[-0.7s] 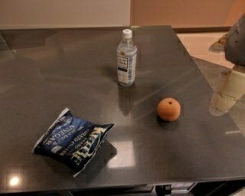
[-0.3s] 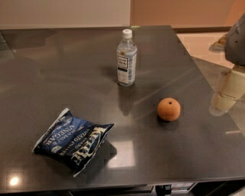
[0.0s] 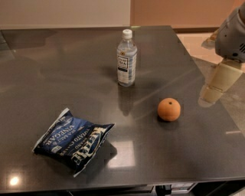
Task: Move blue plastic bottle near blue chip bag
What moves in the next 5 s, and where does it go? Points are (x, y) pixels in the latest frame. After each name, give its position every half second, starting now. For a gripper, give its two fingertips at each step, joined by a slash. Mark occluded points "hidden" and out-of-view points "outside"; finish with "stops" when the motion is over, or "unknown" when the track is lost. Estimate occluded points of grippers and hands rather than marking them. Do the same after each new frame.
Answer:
clear plastic bottle with white cap: (127, 60) (127, 60) (127, 60) (127, 60) (127, 60) (127, 60) (126, 60) (124, 61) (117, 67) (108, 76) (100, 83)
robot gripper with beige fingers: (204, 105)/(203, 46) (182, 90)/(189, 40) (163, 78)/(174, 35) (147, 72)/(159, 34) (136, 69)/(147, 35) (127, 68)/(137, 38) (122, 66)/(129, 44) (119, 65)/(123, 51) (112, 72)/(116, 56) (103, 82)/(108, 65) (95, 91)/(100, 73)

